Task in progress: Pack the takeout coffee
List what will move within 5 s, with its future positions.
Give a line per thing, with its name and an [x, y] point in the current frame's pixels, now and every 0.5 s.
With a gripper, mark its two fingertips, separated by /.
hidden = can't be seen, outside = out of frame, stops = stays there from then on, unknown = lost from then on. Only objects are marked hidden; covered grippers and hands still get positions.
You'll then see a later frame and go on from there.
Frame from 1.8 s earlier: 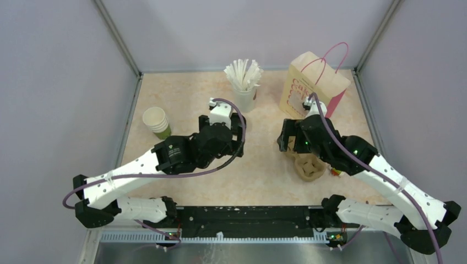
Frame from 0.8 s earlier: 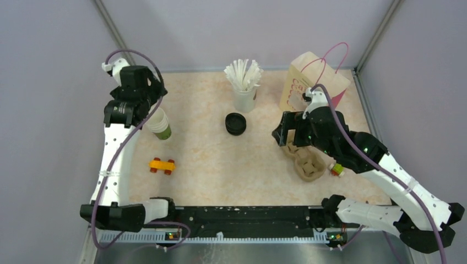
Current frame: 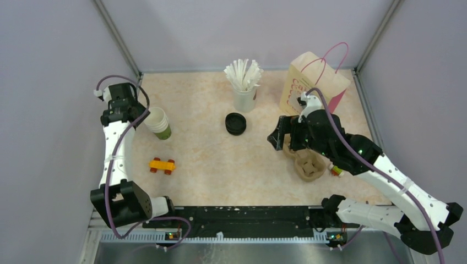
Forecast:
white paper cup: [156, 121] [156, 121] [156, 121] [155, 119] [152, 113] [158, 102] [195, 111] [249, 148] [261, 161] stops
stack of paper cups: [158, 125] [158, 125] [158, 125] [156, 126] [153, 128] [149, 128] stops
robot's left gripper: [134, 125]/[143, 115] [142, 125]/[147, 120] [143, 124]/[147, 121] [145, 121]/[145, 121] [140, 110]/[140, 110] [136, 92]/[136, 92] [184, 102]/[184, 102] [244, 140]/[244, 140] [248, 146]/[258, 147] [219, 116]/[227, 114] [223, 120]/[229, 119]
robot's right gripper: [269, 137]/[290, 134] [268, 138]/[289, 133] [270, 137]/[291, 133] [270, 137]/[291, 133] [270, 137]/[291, 133] [271, 137]/[292, 133] [278, 128]/[300, 127] [280, 127]/[301, 128] [284, 127]/[305, 130] [287, 128]/[308, 131] [288, 130]/[309, 132]

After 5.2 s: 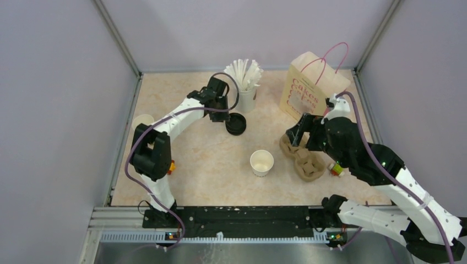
black cup lid: [235, 123] [235, 123] [235, 123] [237, 117] [246, 112] [257, 113] [254, 104] [250, 99] stops
robot's left gripper: [224, 121]/[228, 120] [224, 121]/[227, 120] [225, 121]/[226, 121] [227, 117]/[227, 117] [237, 107]/[237, 107] [249, 114]/[249, 114] [249, 106]/[249, 106] stops
robot's right gripper: [288, 131]/[310, 132] [288, 131]/[310, 132] [288, 131]/[310, 132] [286, 130]/[308, 131] [270, 134]/[289, 129] [270, 127]/[288, 108] [256, 116]/[274, 94] [250, 108]/[268, 86] [250, 111]/[269, 88] [244, 122]/[259, 94] [245, 117]/[261, 90]

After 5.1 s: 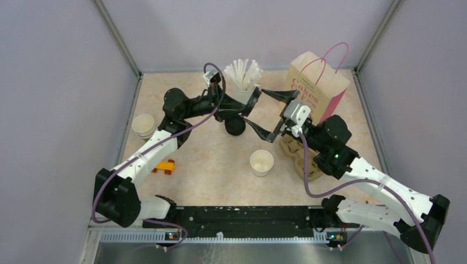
black cup lid: [251, 101] [252, 100] [252, 100] [252, 101] [252, 102] [253, 103] [264, 108] [268, 130] [268, 154] [262, 155] [261, 159]
robot's left gripper: [248, 106]/[248, 106] [248, 107]/[248, 107] [248, 107]/[248, 107] [248, 107]/[248, 107] [248, 109]/[248, 109] [248, 110]/[248, 110] [243, 121]/[246, 105] [214, 138]/[229, 129] [205, 149]/[221, 141] stops
robot's right gripper: [244, 117]/[261, 90] [244, 115]/[260, 89] [244, 114]/[261, 88] [247, 113]/[263, 88] [246, 115]/[262, 89] [246, 116]/[260, 92] [259, 116]/[275, 100] [263, 144]/[280, 138] [262, 156]/[279, 151] [256, 156]/[273, 151] [254, 160]/[271, 153]

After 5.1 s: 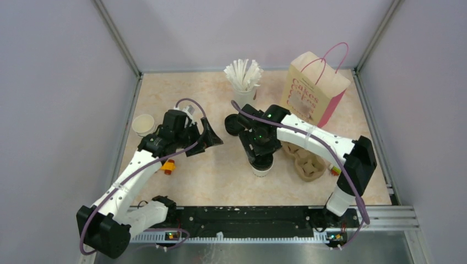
robot's left gripper: [205, 149]/[222, 142] [205, 149]/[221, 142] [205, 149]/[222, 141] [206, 149]/[222, 142] [207, 149]/[223, 142] [211, 148]/[226, 141] [234, 150]/[243, 147] [247, 151]/[254, 149] [249, 153]/[257, 151] stops
robot's right gripper: [254, 160]/[270, 153] [256, 162]/[272, 154] [255, 161]/[271, 153] [257, 164]/[273, 156] [256, 164]/[274, 156] [253, 158]/[272, 150] [270, 152]/[280, 150] [271, 149]/[276, 148] [271, 154]/[276, 154] stops

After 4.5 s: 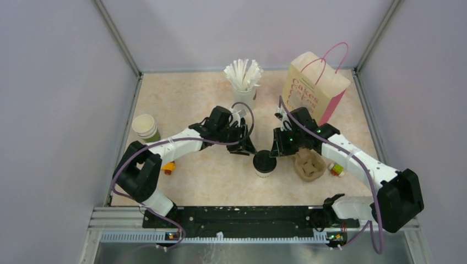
white paper cup: [264, 163] [264, 165] [262, 169] [258, 174] [252, 185] [250, 199] [250, 202] [252, 193] [255, 176] [256, 154] [254, 161]
black cup lid: [264, 161] [264, 163] [259, 166] [249, 171] [232, 172] [221, 170] stops
robot's left gripper: [250, 154]/[257, 153] [249, 155]/[256, 154] [244, 161]/[251, 160] [244, 162]/[252, 160] [241, 157]/[250, 155] [221, 161]/[231, 158] [226, 186]/[237, 182] [237, 193]/[247, 190] [250, 179]/[250, 179] [262, 155]/[262, 155] [259, 164]/[264, 167]
robot's right gripper: [270, 156]/[274, 155] [269, 155]/[273, 155] [267, 152]/[277, 151] [269, 161]/[279, 161] [264, 159]/[277, 160] [255, 170]/[269, 170] [261, 169]/[275, 169] [263, 167]/[277, 167] [267, 167]/[281, 166] [277, 152]/[291, 152] [283, 146]/[298, 146]

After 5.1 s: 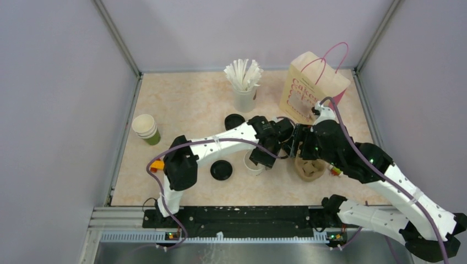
black cup lid: [221, 170] [221, 170] [221, 170] [224, 171] [229, 165] [234, 147] [239, 128] [243, 117] [244, 118] [246, 118] [253, 117]
robot's left gripper: [257, 164]/[266, 168] [240, 145]/[252, 145] [208, 167]/[215, 166] [213, 174]/[216, 174] [223, 164]/[223, 164] [229, 136]/[229, 136] [235, 121]/[235, 121] [240, 124]/[240, 124] [243, 126]/[243, 126] [243, 126]/[243, 126] [244, 127]/[242, 117]
robot's right gripper: [284, 145]/[299, 146] [289, 136]/[303, 137] [281, 137]/[296, 138] [278, 139]/[293, 139] [263, 139]/[279, 134] [263, 137]/[276, 115] [248, 134]/[259, 106] [241, 128]/[252, 98] [239, 132]/[248, 101] [239, 132]/[247, 102] [247, 128]/[257, 101]

